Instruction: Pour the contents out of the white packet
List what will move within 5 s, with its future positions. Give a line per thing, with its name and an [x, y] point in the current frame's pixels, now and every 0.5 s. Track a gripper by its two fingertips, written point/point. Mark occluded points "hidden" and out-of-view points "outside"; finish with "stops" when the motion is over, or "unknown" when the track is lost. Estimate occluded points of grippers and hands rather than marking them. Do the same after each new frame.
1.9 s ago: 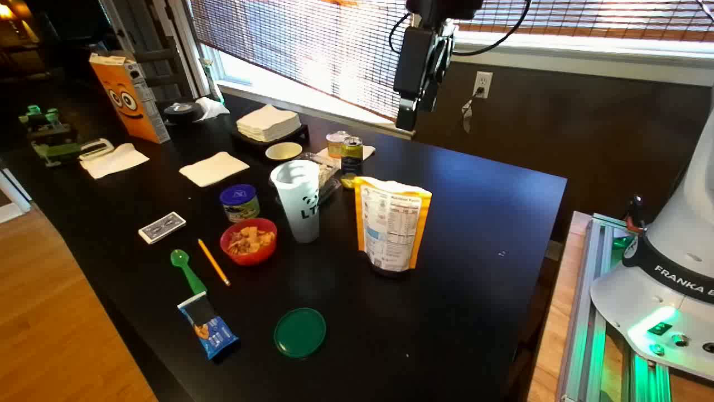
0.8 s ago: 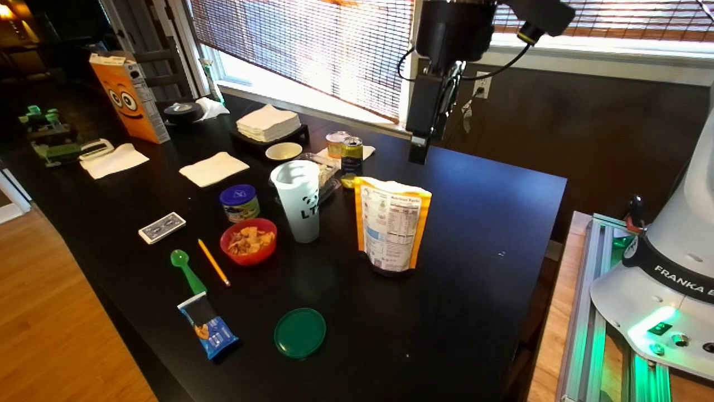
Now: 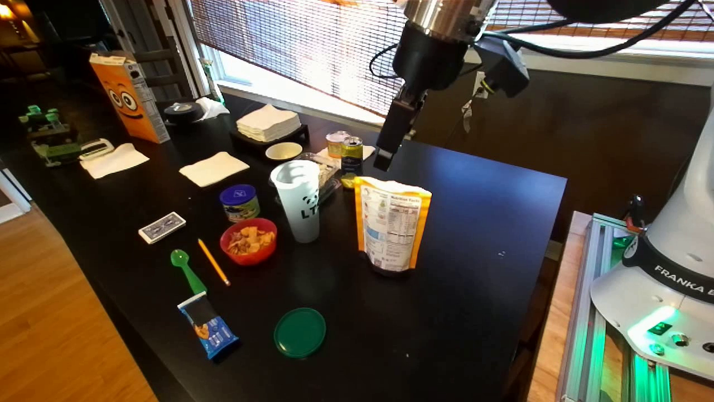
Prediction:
white and orange snack packet: [392, 224] [392, 224] [392, 224] [392, 224] [392, 224] [392, 224] [395, 217] [398, 208] [401, 199] stops
gripper: [395, 139]/[380, 166] [394, 153]/[383, 177] [410, 167]/[402, 190] [425, 179]/[424, 198] [428, 198]/[430, 212] [417, 204]/[412, 214] [411, 206]/[408, 210] [411, 190]/[411, 193] [409, 171]/[408, 185] [411, 160]/[412, 182] [407, 167]/[413, 186]

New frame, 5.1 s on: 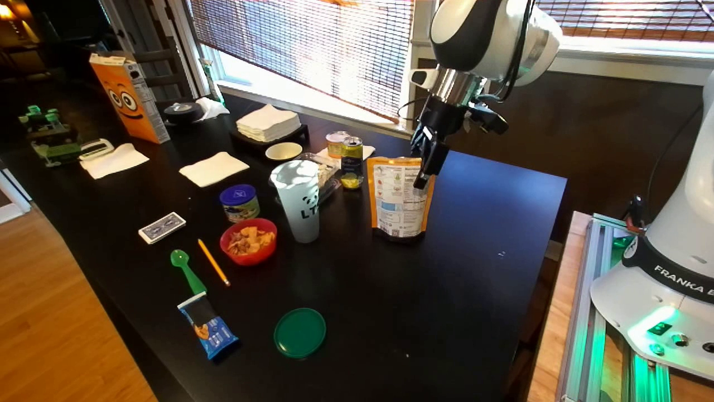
white and orange snack packet: [402, 198] [402, 198] [400, 198] [400, 198] [406, 188] [414, 177] [423, 165] [438, 157] [453, 150] [462, 132] [451, 140]
gripper: [410, 169]/[418, 187] [419, 178]/[430, 195] [418, 177]/[429, 194] [417, 180]/[424, 193] [418, 186]/[420, 191] [414, 183]/[415, 184] [445, 146]/[446, 148] [451, 140]/[452, 141] [468, 127]/[470, 128] [472, 102]/[474, 104] [452, 114]/[454, 116]

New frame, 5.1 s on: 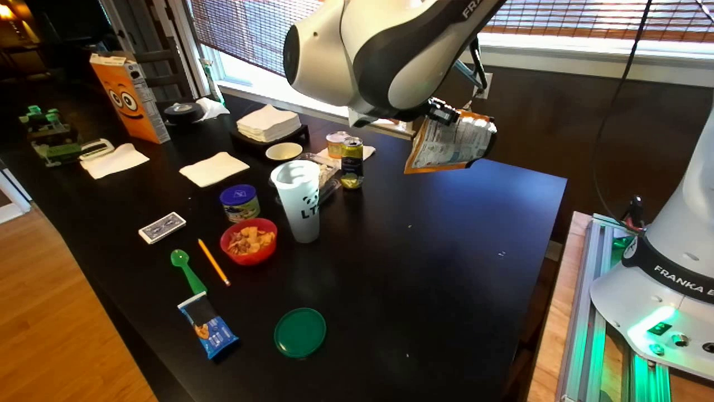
white and orange snack packet: [450, 142] [462, 123] hidden hidden hidden [401, 186] [401, 207] [401, 216] [402, 216] [409, 215] [410, 213]
gripper: [451, 114]/[454, 116] [457, 95]/[460, 95] [407, 109]/[410, 110] [395, 123]/[398, 122] [400, 130]/[403, 130] [393, 166]/[395, 166] [393, 185]/[400, 186] [384, 186]/[412, 189] [393, 187]/[415, 189] [407, 184]/[412, 185] [404, 177]/[425, 179]

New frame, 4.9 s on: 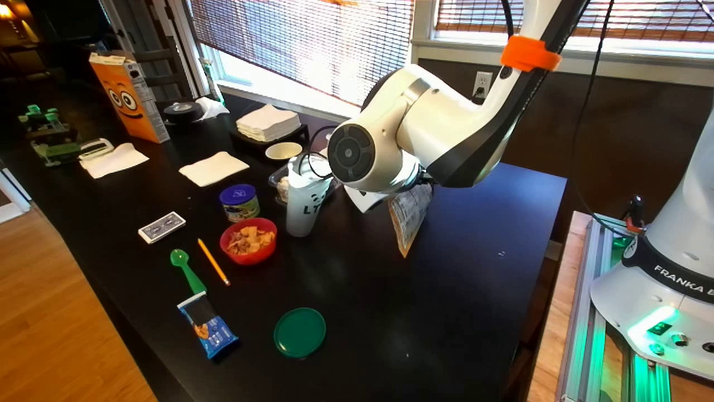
white and orange snack packet: [409, 213] [413, 212] [405, 210] [391, 210] [376, 208] [365, 210] [363, 209] [374, 200] [391, 191] [390, 200] [381, 218]
translucent white plastic cup: [307, 194] [310, 197] [310, 198] [305, 195] [299, 194] [289, 194] [281, 193] [272, 191] stops
gripper: [405, 178]/[423, 180] [409, 177]/[418, 179] [405, 177]/[405, 177] [394, 177]/[394, 177] [382, 176]/[382, 176] [366, 180]/[367, 180] [367, 180]/[368, 180] [378, 169]/[379, 169] [399, 156]/[399, 156] [393, 165]/[393, 165] [380, 187]/[383, 187]

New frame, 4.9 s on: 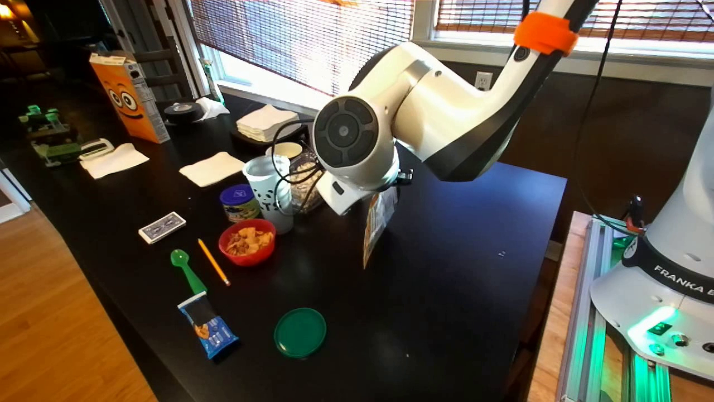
white and orange snack packet: [380, 216] [384, 226] [400, 247] [404, 247] [404, 247] [403, 246] [402, 245] [405, 237] [418, 193] [427, 167] [430, 161]
gripper: [381, 182]/[381, 182] [376, 189]/[390, 190] [371, 183]/[406, 184] [378, 187]/[416, 188] [389, 205]/[427, 208] [391, 208]/[419, 212] [396, 212]/[405, 213] [401, 212]/[402, 212] [420, 153]/[421, 153] [423, 115]/[423, 115] [425, 119]/[425, 119]

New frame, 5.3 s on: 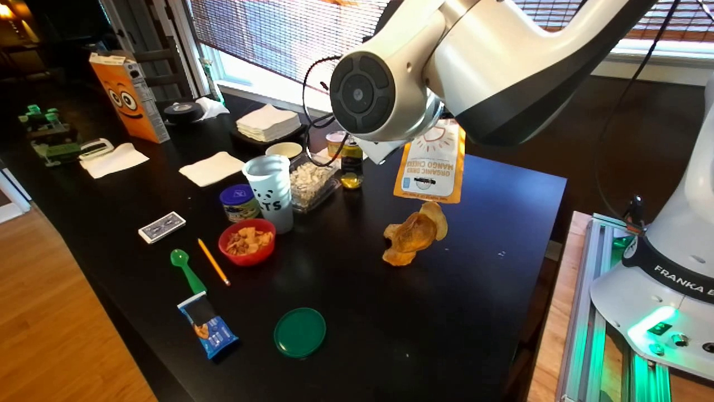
white and orange snack packet: [432, 159] [437, 144] [438, 137] [424, 143] [410, 152] [421, 158] [427, 178] [427, 194] stops
gripper: [429, 113]/[430, 113] [442, 95]/[442, 95] [447, 86]/[447, 86] [425, 102]/[426, 102] [422, 117]/[422, 117] [436, 127]/[436, 127] [441, 147]/[442, 147] [435, 144]/[453, 149] [436, 133]/[470, 140] [453, 129]/[485, 138] [445, 123]/[463, 139]

